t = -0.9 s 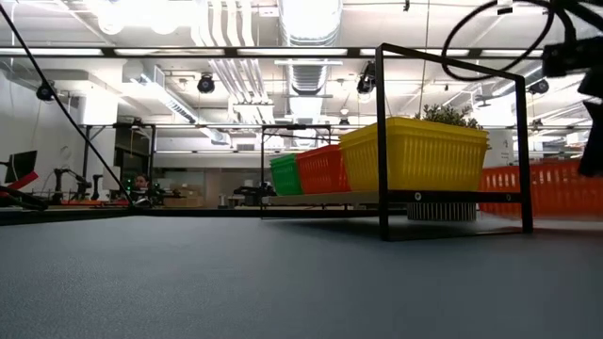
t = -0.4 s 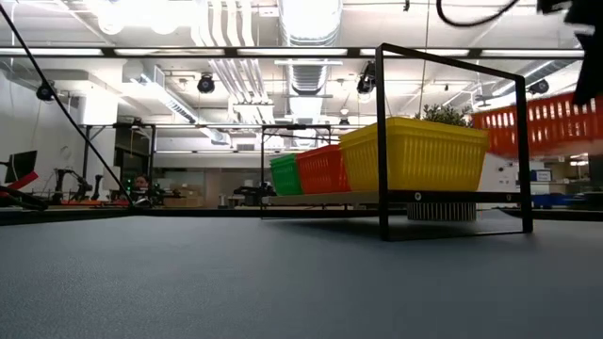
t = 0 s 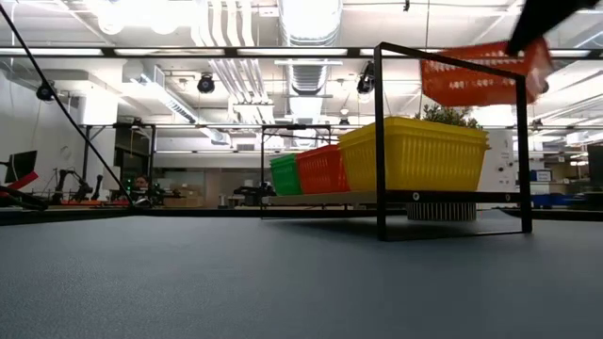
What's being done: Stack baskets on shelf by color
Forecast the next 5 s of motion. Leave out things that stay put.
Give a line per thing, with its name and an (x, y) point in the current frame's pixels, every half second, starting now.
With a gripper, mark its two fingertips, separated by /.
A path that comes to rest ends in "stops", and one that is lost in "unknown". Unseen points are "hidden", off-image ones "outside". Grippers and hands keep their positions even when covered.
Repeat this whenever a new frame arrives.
orange plastic basket: (486, 74) (390, 41) (367, 80) (343, 119) (347, 137) (347, 158) (347, 167) stops
robot's left gripper: outside outside outside outside outside outside outside outside (125, 34)/(125, 34) (129, 49)/(129, 49) (131, 61)/(131, 61)
robot's right gripper: (514, 56)/(514, 56) (434, 26)/(434, 26) (367, 65)/(367, 65) (384, 108)/(384, 108) (389, 123)/(388, 123) (385, 111)/(379, 112) (394, 21)/(394, 21) outside (440, 33)/(440, 33) (450, 31)/(450, 31) (475, 55)/(475, 55)

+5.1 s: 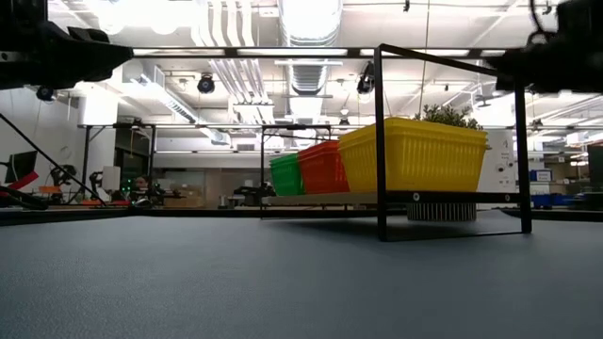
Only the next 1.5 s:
robot's left gripper: (131, 63)/(131, 63) (132, 75)/(132, 75) (132, 84)/(132, 84) (132, 85)/(132, 85)
robot's right gripper: (481, 67)/(481, 67) (467, 105)/(467, 105) (465, 110)/(465, 110) (465, 110)/(465, 110)

